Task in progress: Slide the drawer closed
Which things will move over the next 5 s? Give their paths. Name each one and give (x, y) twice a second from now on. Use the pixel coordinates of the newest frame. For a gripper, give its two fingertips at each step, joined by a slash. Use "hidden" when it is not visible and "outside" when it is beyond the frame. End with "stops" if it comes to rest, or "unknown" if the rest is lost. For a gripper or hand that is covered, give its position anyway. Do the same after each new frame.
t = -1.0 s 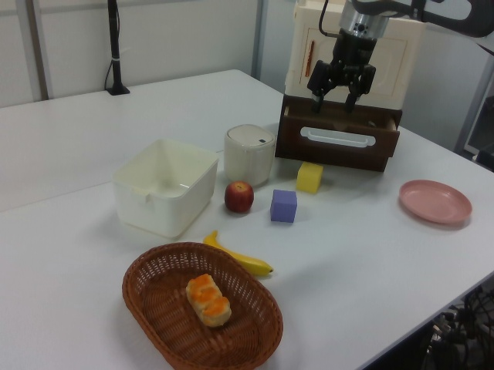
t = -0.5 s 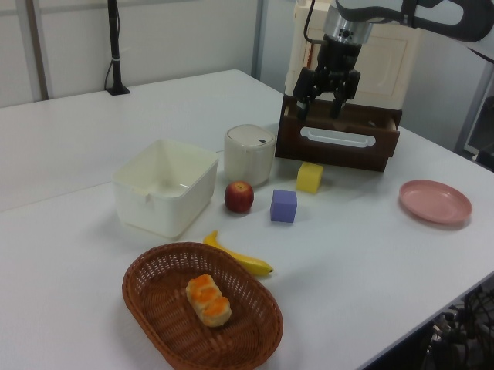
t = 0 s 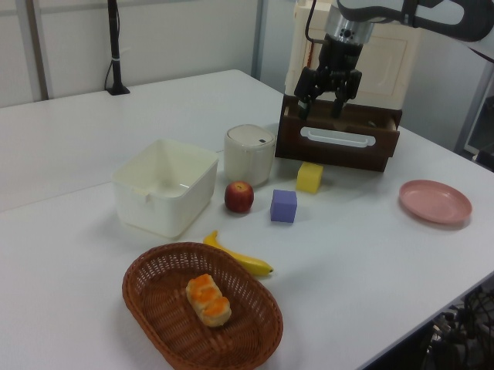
dark brown drawer with white handle: (340, 131) (340, 131) (340, 131) (340, 131) (340, 131) (340, 131) (340, 131) (340, 130) (340, 127) (340, 124) (340, 121)
gripper: (333, 117)/(303, 119) (325, 122)/(316, 122) (341, 137)/(334, 137) (336, 154)/(329, 154) (334, 153)/(327, 152) (334, 151)/(328, 151) (338, 149)/(332, 149) (341, 149)/(335, 148) (340, 146)/(334, 145) (340, 142)/(334, 140) (341, 140)/(335, 139)

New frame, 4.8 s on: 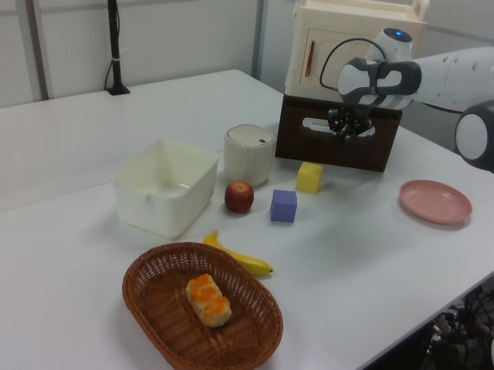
gripper: (340, 141)/(334, 140) (340, 139)/(334, 138) (338, 131)/(333, 129) (338, 131)/(332, 129) (301, 145)/(295, 145) (287, 131)/(280, 130) (300, 117)/(292, 118) (329, 103)/(302, 107) (330, 107)/(301, 112) (338, 106)/(307, 109) (338, 108)/(307, 111)

